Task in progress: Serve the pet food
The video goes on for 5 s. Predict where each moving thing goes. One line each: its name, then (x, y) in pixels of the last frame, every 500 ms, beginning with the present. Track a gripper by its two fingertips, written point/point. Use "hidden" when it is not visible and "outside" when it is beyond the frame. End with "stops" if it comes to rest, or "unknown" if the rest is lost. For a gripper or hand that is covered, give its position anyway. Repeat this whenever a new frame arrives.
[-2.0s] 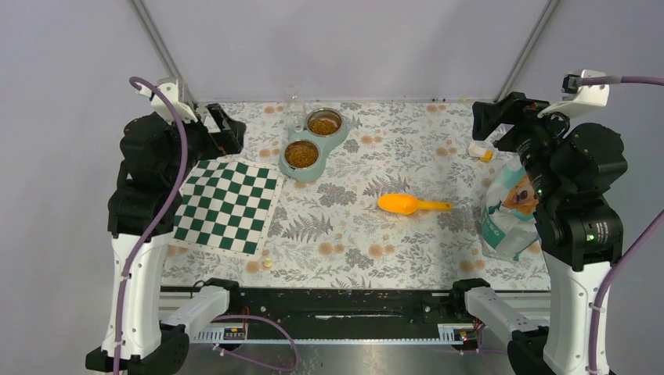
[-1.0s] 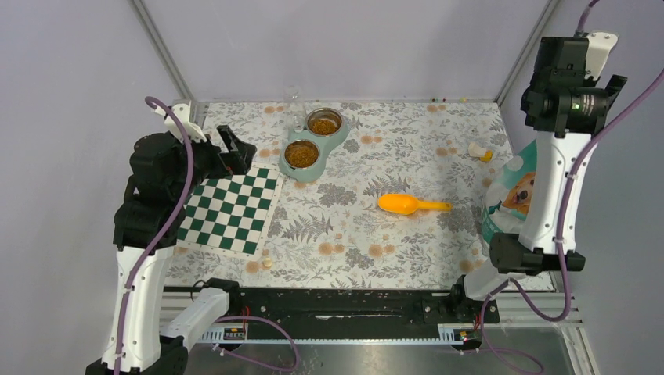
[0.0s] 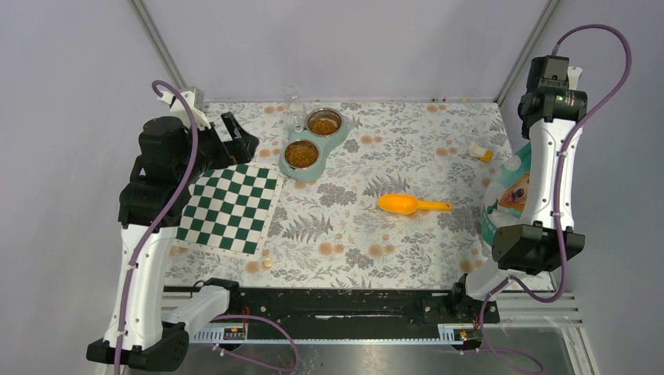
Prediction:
teal dog food bag: (515, 204) (491, 172) (437, 152) (423, 165) (386, 159) stops
orange plastic scoop: (409, 205) (408, 206) (402, 219) (414, 243) (400, 225) (401, 226) (411, 238) (412, 240) (406, 233) (402, 225) (400, 222)
robot's left gripper: (224, 144)/(257, 139) (227, 148)/(259, 143) (227, 153)/(259, 148) (226, 153)/(259, 148) (225, 152)/(258, 148) (222, 152)/(255, 147) (228, 149)/(260, 145) (265, 138)/(284, 134) (292, 132)/(308, 128) (312, 124)/(325, 120) (313, 124)/(326, 121)
robot's right gripper: (548, 142)/(548, 142) (516, 116)/(516, 116) (464, 104)/(464, 104) (428, 111)/(428, 111) (401, 111)/(401, 111) (388, 102)/(397, 103) (395, 80)/(420, 86) (396, 116)/(405, 119) (391, 123)/(399, 126) (393, 117)/(399, 119) (392, 120)/(393, 120)

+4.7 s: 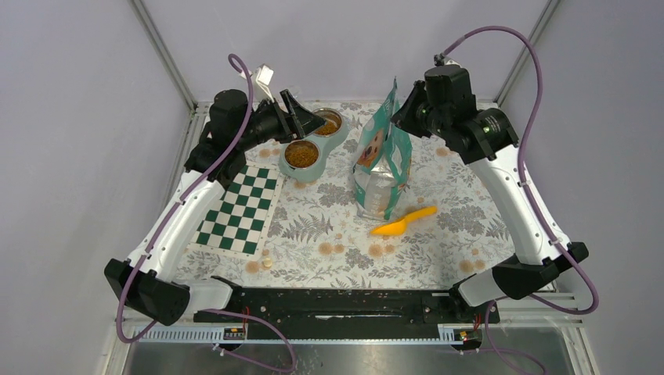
robot's left gripper: (313, 124)/(326, 121) (313, 124)/(326, 121) (313, 124)/(326, 121) (313, 124)/(326, 122) (312, 125)/(326, 122) (312, 124)/(326, 122) (312, 125)/(326, 123) (313, 126)/(326, 123) (310, 126)/(331, 124) (349, 132)/(364, 127) (361, 121)/(372, 113)
robot's right gripper: (393, 118)/(395, 119) (389, 120)/(393, 122) (383, 114)/(395, 119) (387, 119)/(390, 120) (391, 114)/(398, 118) (393, 116)/(394, 117) (393, 118)/(393, 118) (391, 119)/(392, 119) (385, 121)/(385, 121) (383, 130)/(383, 130) (377, 134)/(377, 134)

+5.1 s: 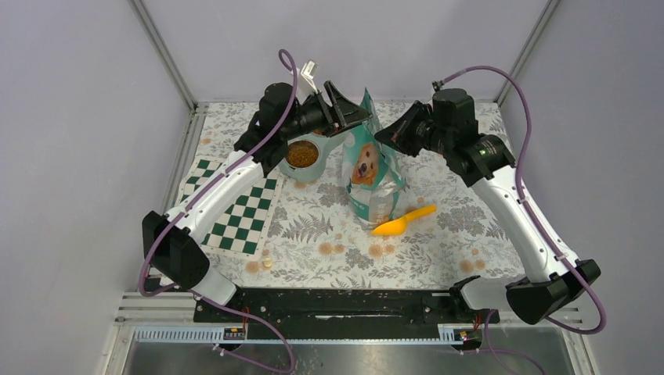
teal dog food bag: (373, 168) (373, 168) (373, 168) (373, 168) (373, 168) (373, 168) (373, 168) (373, 167) (373, 166) (375, 162) (379, 154)
robot's left gripper: (362, 121)/(372, 114) (366, 125)/(374, 120) (366, 129)/(370, 128) (363, 125)/(370, 122) (366, 125)/(370, 123) (371, 126)/(371, 126) (371, 126)/(371, 126) (367, 128)/(368, 128) (369, 131)/(376, 128) (372, 128)/(373, 128) (355, 118)/(356, 118)
robot's right gripper: (376, 136)/(376, 136) (373, 135)/(373, 135) (373, 135)/(373, 135) (374, 135)/(374, 135) (374, 134)/(374, 134) (375, 134)/(375, 134) (382, 132)/(382, 132) (385, 131)/(385, 131) (376, 134)/(380, 134) (384, 132)/(384, 132) (408, 108)/(408, 108)

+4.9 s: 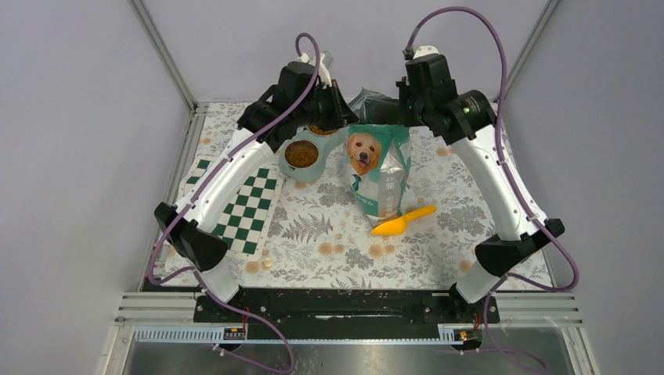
teal dog food bag: (378, 156) (391, 133) (394, 136) stops
orange plastic scoop: (400, 222) (400, 222) (400, 222) (400, 222) (400, 222) (400, 222) (400, 222) (400, 223) (409, 212) (419, 197) (390, 181)
robot's left gripper: (355, 118)/(356, 118) (366, 103)/(366, 102) (354, 110)/(370, 104) (315, 93)/(337, 89) (290, 114)/(313, 110) (281, 119)/(305, 115) (279, 119)/(302, 114) (270, 119)/(295, 114) (267, 114)/(292, 110) (269, 114)/(294, 110) (306, 106)/(322, 108)
robot's right gripper: (406, 113)/(406, 113) (419, 86)/(419, 86) (419, 94)/(437, 94) (453, 102)/(481, 110) (435, 200)/(454, 215) (416, 201)/(428, 218) (412, 205)/(422, 218) (411, 216)/(416, 222) (418, 206)/(422, 211) (439, 177)/(444, 182) (378, 156)/(383, 154)

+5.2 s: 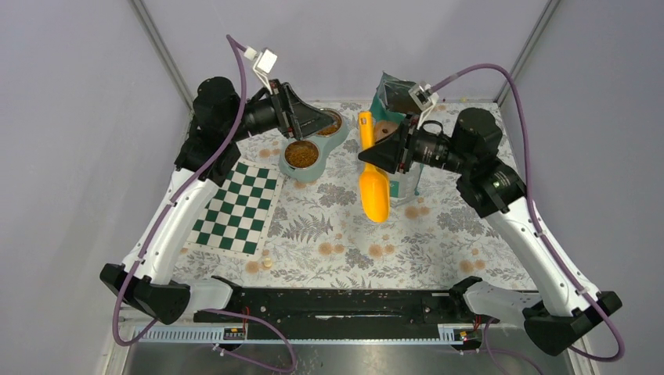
orange plastic scoop: (372, 175) (360, 179) (348, 166) (341, 150) (346, 153) (352, 156) (346, 152) (340, 146) (339, 148) (338, 144) (317, 131)
robot's left gripper: (324, 112)/(335, 117) (343, 127)/(346, 139) (342, 134)/(342, 137) (319, 102)/(320, 103) (318, 102)/(319, 102) (315, 125)/(316, 126) (313, 134)/(314, 136) (314, 135)/(315, 135) (315, 135)/(317, 135) (315, 132)/(317, 132) (297, 123)/(302, 122)
robot's right gripper: (360, 154)/(363, 150) (337, 163)/(338, 159) (334, 166)/(334, 157) (354, 169)/(367, 144) (347, 149)/(347, 149) (354, 153)/(355, 152) (347, 152)/(348, 150) (340, 147)/(341, 146) (340, 150)/(341, 149) (341, 150)/(347, 141) (409, 93)/(444, 84)

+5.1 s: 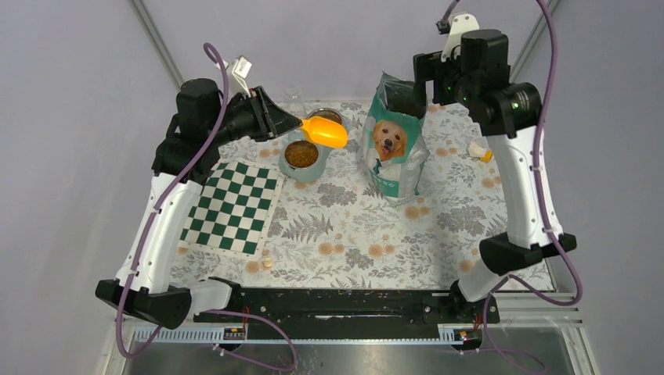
teal dog food bag: (395, 138) (395, 138) (410, 137) (424, 136) (403, 161) (395, 167) (390, 170) (379, 174) (374, 176) (383, 174) (394, 171)
orange plastic scoop: (312, 128) (311, 124) (312, 125) (312, 125) (320, 123) (311, 139) (313, 150) (334, 161) hidden hidden (357, 159)
robot's left gripper: (296, 121)/(301, 120) (293, 118)/(298, 117) (293, 117)/(298, 115) (295, 119)/(300, 117) (302, 117)/(306, 115) (293, 136)/(298, 134) (297, 146)/(301, 144) (325, 157)/(330, 154) (336, 174)/(341, 170) (352, 166)/(355, 163) (346, 154)/(348, 151)
robot's right gripper: (415, 90)/(450, 82) (420, 100)/(420, 100) (441, 96)/(441, 96) (438, 100)/(438, 100) (394, 131)/(394, 131) (373, 138)/(373, 138) (364, 142)/(364, 142) (348, 154)/(348, 154) (336, 164)/(336, 164) (348, 158)/(348, 158) (358, 149)/(358, 149)

